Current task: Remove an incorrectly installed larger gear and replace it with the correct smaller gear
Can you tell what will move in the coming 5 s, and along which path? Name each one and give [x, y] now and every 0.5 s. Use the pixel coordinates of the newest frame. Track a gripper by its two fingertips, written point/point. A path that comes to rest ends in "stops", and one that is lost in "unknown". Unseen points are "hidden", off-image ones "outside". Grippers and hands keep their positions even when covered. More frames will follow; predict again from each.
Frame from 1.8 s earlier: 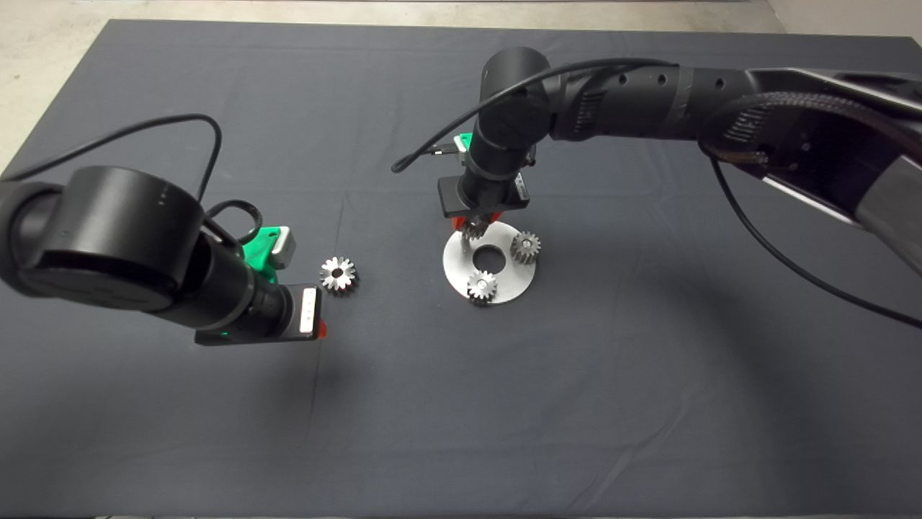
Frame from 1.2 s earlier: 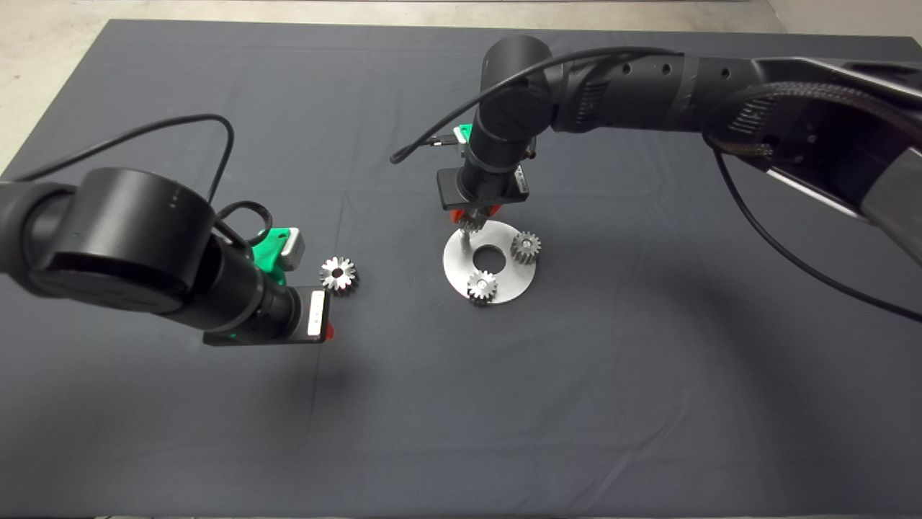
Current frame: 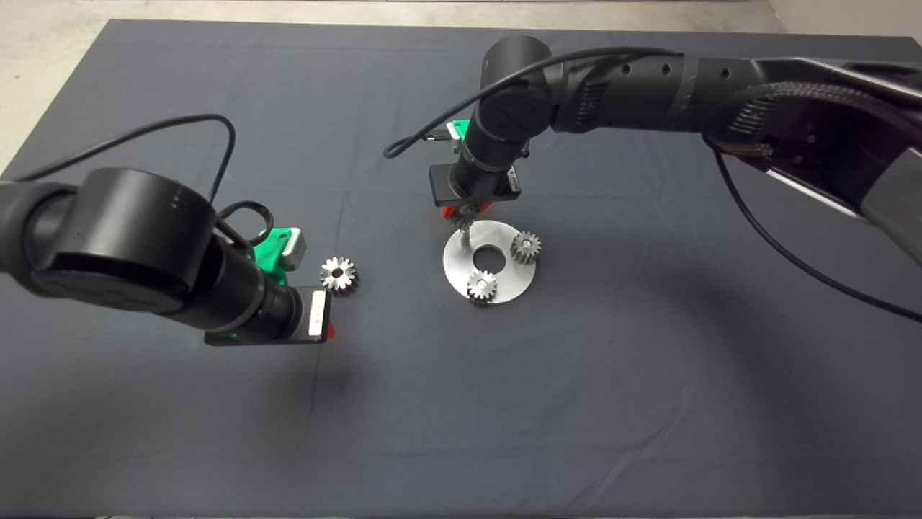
small steel gear: [461, 216] [465, 226] [465, 226] [470, 229] [470, 229] [470, 230] [470, 231] [472, 233] [476, 232] [480, 230] [484, 229]
robot's right gripper: [450, 213]/[472, 211] [453, 224]/[475, 222] [455, 224]/[476, 222] [461, 226]/[482, 223] [461, 227]/[482, 224] [461, 229]/[482, 226] [461, 230]/[482, 227] [465, 237]/[486, 233] [467, 236]/[488, 233] [468, 235]/[489, 232] [482, 226]/[503, 224]

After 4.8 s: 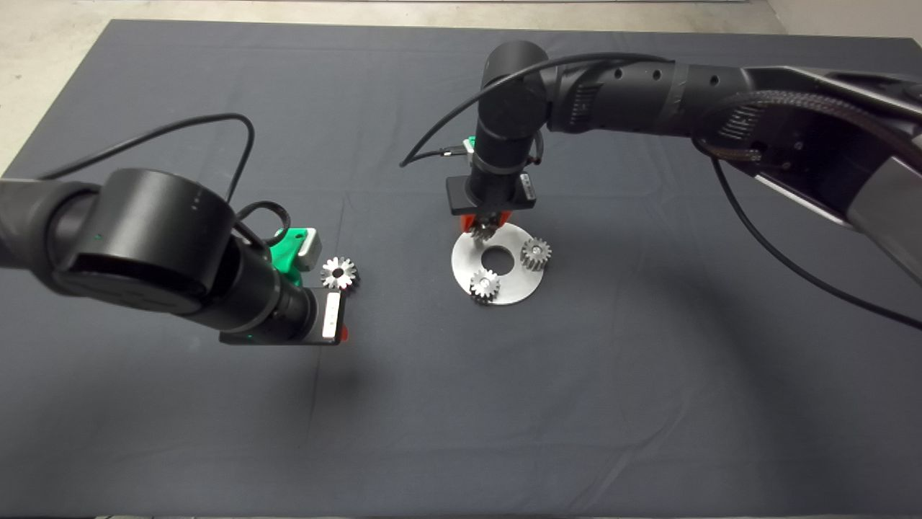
small steel gear: [483, 229] [486, 229] [489, 228] [491, 229] [491, 229] [491, 230] [493, 234] [493, 234] [493, 237] [493, 244] [493, 251]
round metal carrier plate: [497, 262] [498, 262] [499, 262] [501, 263] [501, 264] [502, 264] [504, 270] [504, 270] [505, 273] [507, 278] [510, 283]
silver gear: [536, 254] [537, 255] [538, 256] [540, 258] [540, 259] [540, 260] [543, 264] [543, 264] [544, 266] stops
silver gear: [484, 285] [484, 285] [484, 284] [484, 285] [484, 285] [484, 286] [487, 291] [487, 291] [489, 296] [494, 303] [499, 310]
robot's right gripper: [478, 227]/[500, 225] [482, 226]/[503, 224] [481, 227]/[503, 225] [480, 231]/[501, 229] [482, 231]/[502, 230] [482, 233]/[503, 231] [483, 237]/[503, 235] [483, 237]/[503, 235] [483, 240]/[503, 238] [482, 250]/[503, 248] [483, 252]/[504, 251]

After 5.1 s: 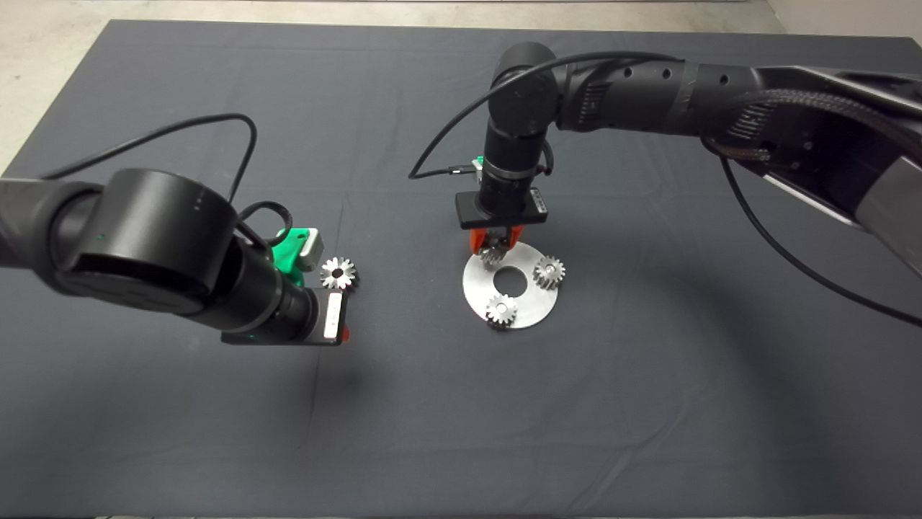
small steel gear: [493, 252] [493, 253] [493, 257] [493, 264] [503, 281] [534, 185] [513, 191] [488, 204] [497, 193] [502, 210] [502, 236]
robot's right gripper: [483, 253]/[504, 252] [483, 255]/[504, 253] [483, 257]/[504, 255] [483, 264]/[505, 262] [493, 281]/[514, 278] [523, 190]/[546, 188] [486, 212]/[508, 205] [471, 208]/[494, 201] [495, 190]/[516, 187] [489, 217]/[511, 215] [490, 247]/[511, 245]

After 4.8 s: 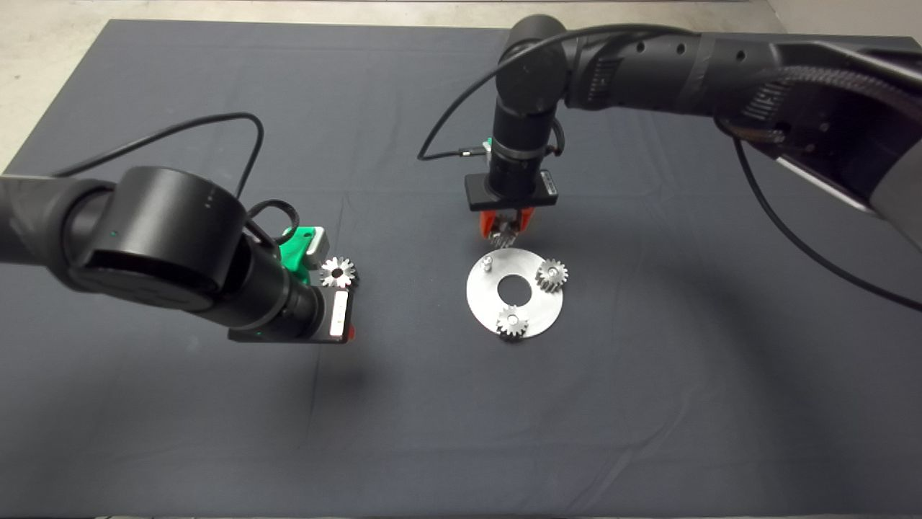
small steel gear: [503, 234] [501, 240] [499, 246] [497, 246] [493, 249] [491, 255] [490, 260] [488, 264] [488, 267] stops
robot's right gripper: [492, 240]/[513, 239] [489, 246]/[509, 245] [488, 246]/[509, 245] [488, 245]/[509, 243] [479, 251]/[500, 249] [479, 251]/[500, 249] [479, 258]/[500, 257] [478, 263]/[499, 261] [477, 270]/[498, 268] stops

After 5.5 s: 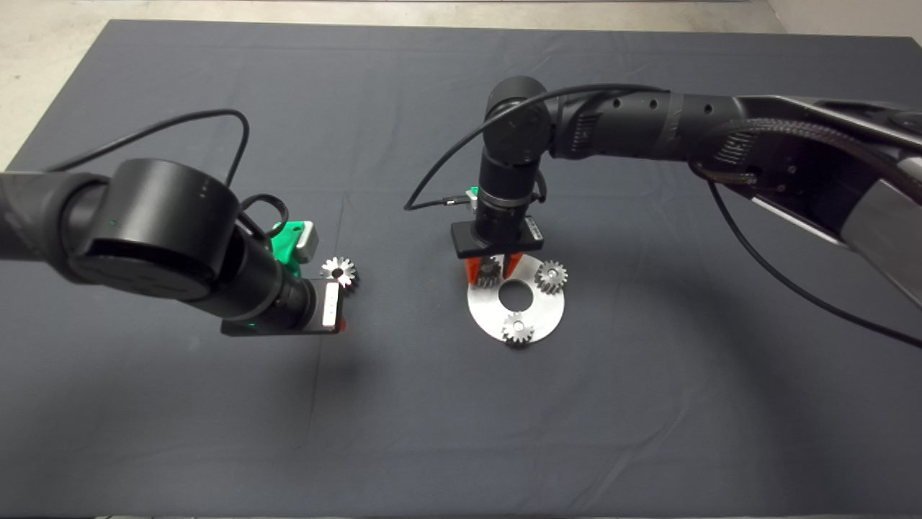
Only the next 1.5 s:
robot's left gripper: [298, 329]/[339, 326] [293, 329]/[333, 327] [248, 404]/[294, 411] [229, 447]/[277, 457]
robot's right gripper: [476, 281]/[502, 278] [489, 217]/[517, 214] [539, 241]/[573, 227] [664, 361]/[704, 351]

